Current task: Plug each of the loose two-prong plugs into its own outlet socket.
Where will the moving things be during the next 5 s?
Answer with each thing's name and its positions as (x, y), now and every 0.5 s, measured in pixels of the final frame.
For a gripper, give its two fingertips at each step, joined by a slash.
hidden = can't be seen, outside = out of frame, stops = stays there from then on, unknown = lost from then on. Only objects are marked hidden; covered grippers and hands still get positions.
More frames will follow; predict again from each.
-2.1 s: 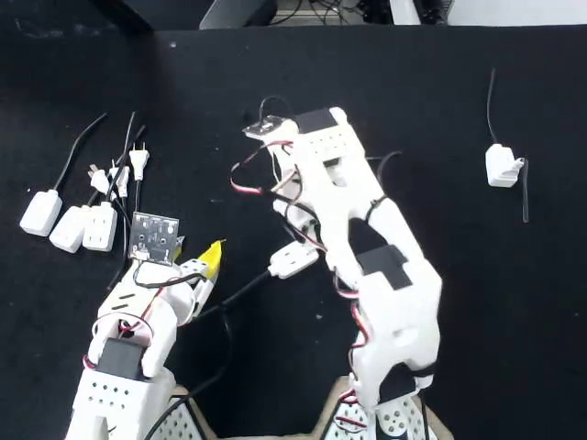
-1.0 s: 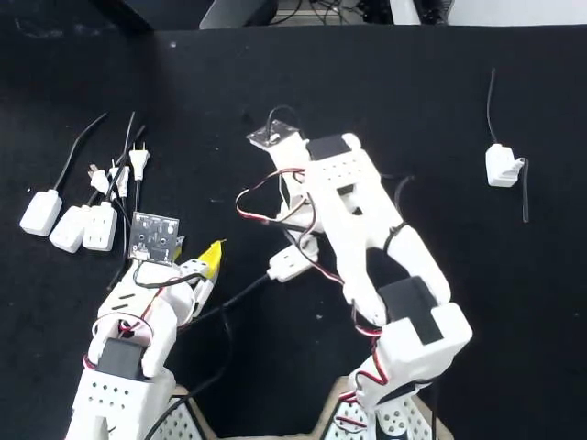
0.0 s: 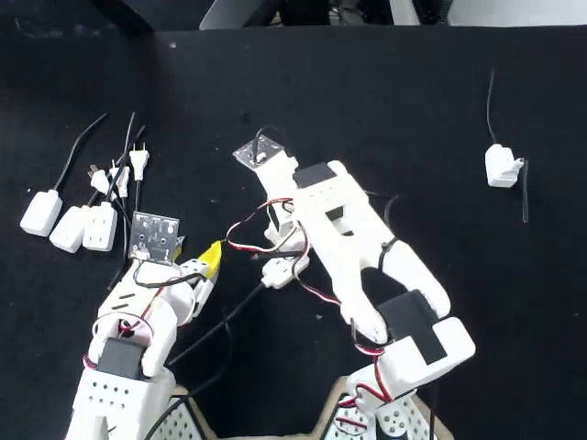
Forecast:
left gripper: (223, 241)/(183, 237) (222, 241)/(183, 237) (206, 235)/(167, 236) (184, 226)/(146, 234) (154, 220)/(117, 239) (145, 217)/(110, 241) (144, 217)/(110, 241) (144, 217)/(109, 241) (144, 217)/(109, 241) (151, 217)/(116, 237) (152, 217)/(117, 236)
right gripper: (291, 256)/(307, 247) (283, 245)/(305, 232) (286, 247)/(304, 226) (293, 275)/(299, 242) (277, 298)/(283, 256) (276, 291)/(278, 255) (282, 285)/(279, 256) (288, 277)/(282, 253) (355, 215)/(370, 198) (444, 181)/(469, 176) (472, 176)/(497, 175)

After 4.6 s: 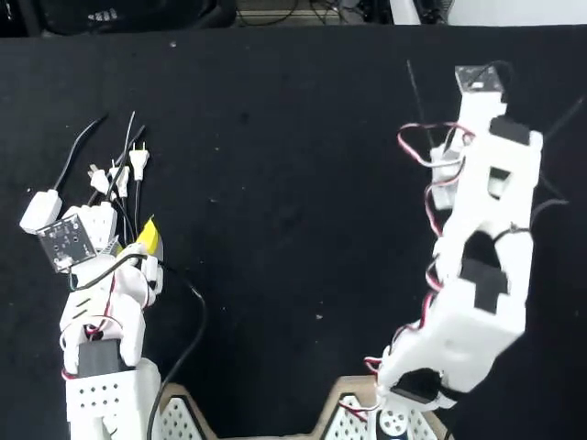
right gripper: (462, 176)/(488, 174) (474, 176)/(499, 175) (473, 172)/(498, 170) (469, 166)/(493, 164) (465, 164)/(490, 160) (465, 170)/(490, 166) (465, 177)/(490, 173) (466, 179)/(491, 175) (467, 180)/(492, 175) stops

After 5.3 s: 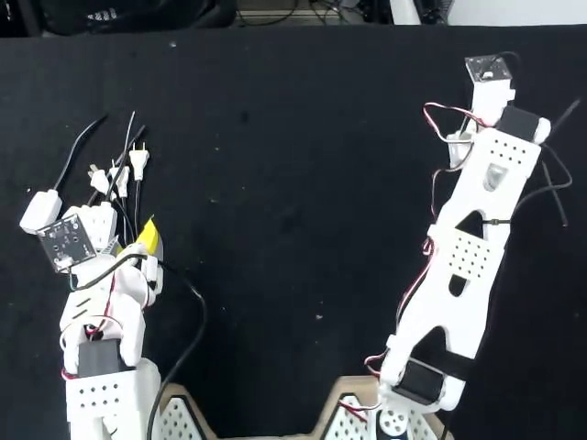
left gripper: (152, 217)/(117, 236) (152, 217)/(117, 236) (152, 217)/(117, 236) (152, 217)/(117, 236) (152, 217)/(117, 236) (152, 214)/(117, 233) (151, 213)/(116, 231) (151, 213)/(116, 231) (142, 213)/(107, 227) (130, 214)/(95, 221) (117, 215)/(83, 215)
right gripper: (471, 183)/(495, 180) (472, 185)/(497, 181) (474, 186)/(499, 183) (474, 186)/(500, 183) (466, 182)/(495, 178) (461, 167)/(492, 163) (419, 150)/(451, 144) (359, 183)/(390, 172) (333, 204)/(363, 191) (316, 219)/(345, 206) (299, 235)/(327, 220)

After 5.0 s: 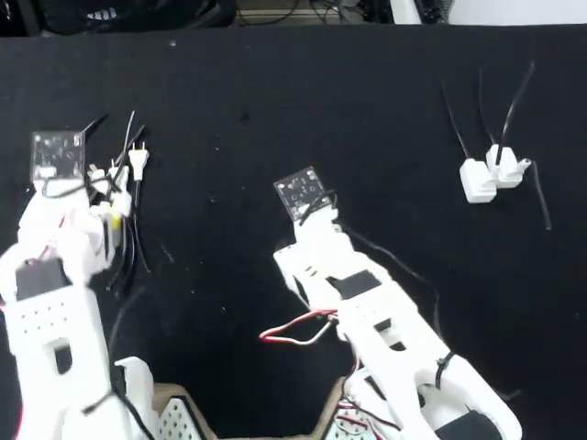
white outlet socket with black cord: hidden hidden (100, 227) (98, 219) (96, 210) (137, 217) (207, 241) (220, 255) (223, 258) (216, 254) (227, 258)
left gripper: (117, 215)/(83, 215) (116, 213)/(84, 214) (116, 215)/(86, 217) (113, 206)/(86, 207) (111, 196)/(85, 196) (153, 204)/(128, 201) (216, 227)/(188, 220) (207, 229)/(175, 225) (231, 252)/(201, 242) (213, 252)/(190, 243) (215, 260)/(194, 252)
right gripper: (299, 235)/(327, 220) (299, 235)/(327, 220) (299, 236)/(327, 221) (305, 233)/(334, 220) (312, 230)/(341, 218) (336, 224)/(367, 218) (368, 218)/(399, 218) stops

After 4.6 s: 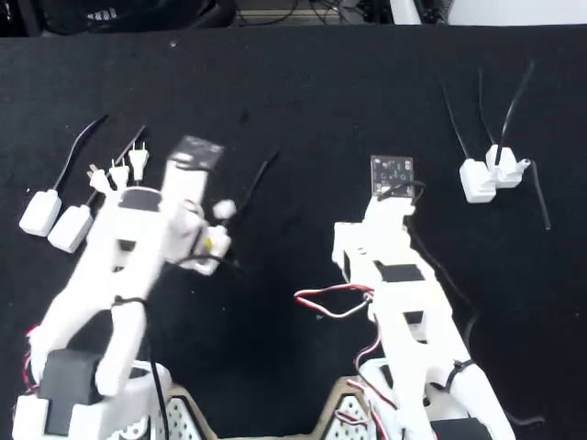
white outlet socket with black cord: (215, 253) (230, 259) (243, 264) (246, 266) (246, 278) (248, 290) (258, 287) (279, 280) (280, 280) (252, 292) (230, 300)
left gripper: (207, 251)/(185, 243) (216, 262)/(196, 254) (226, 272)/(207, 264) (234, 266)/(213, 256) (234, 248)/(212, 241) (241, 286)/(222, 275) (249, 296)/(229, 285) (261, 262)/(237, 256) (261, 244)/(235, 241) (243, 250)/(218, 247) (232, 255)/(206, 252)
right gripper: (369, 218)/(400, 218) (369, 218)/(400, 218) (369, 218)/(400, 218) (369, 218)/(400, 218) (369, 218)/(400, 218) (381, 213)/(412, 215) (395, 208)/(426, 212) (399, 208)/(430, 213) stops

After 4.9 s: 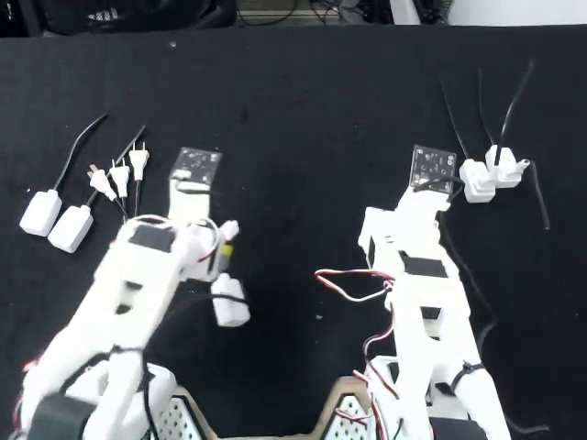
white outlet socket with black cord: (229, 301) (235, 296) (240, 291) (246, 287) (247, 287) (252, 277) (260, 262) (260, 257) (261, 256) (263, 251) (266, 246)
left gripper: (228, 256)/(204, 252) (245, 253)/(214, 252) (262, 250)/(224, 252) (279, 247)/(235, 252) (242, 271)/(214, 265) (240, 284)/(220, 274) (238, 248)/(215, 242) (230, 235)/(207, 230) (267, 274)/(248, 260) (270, 267)/(250, 255) (273, 261)/(252, 249)

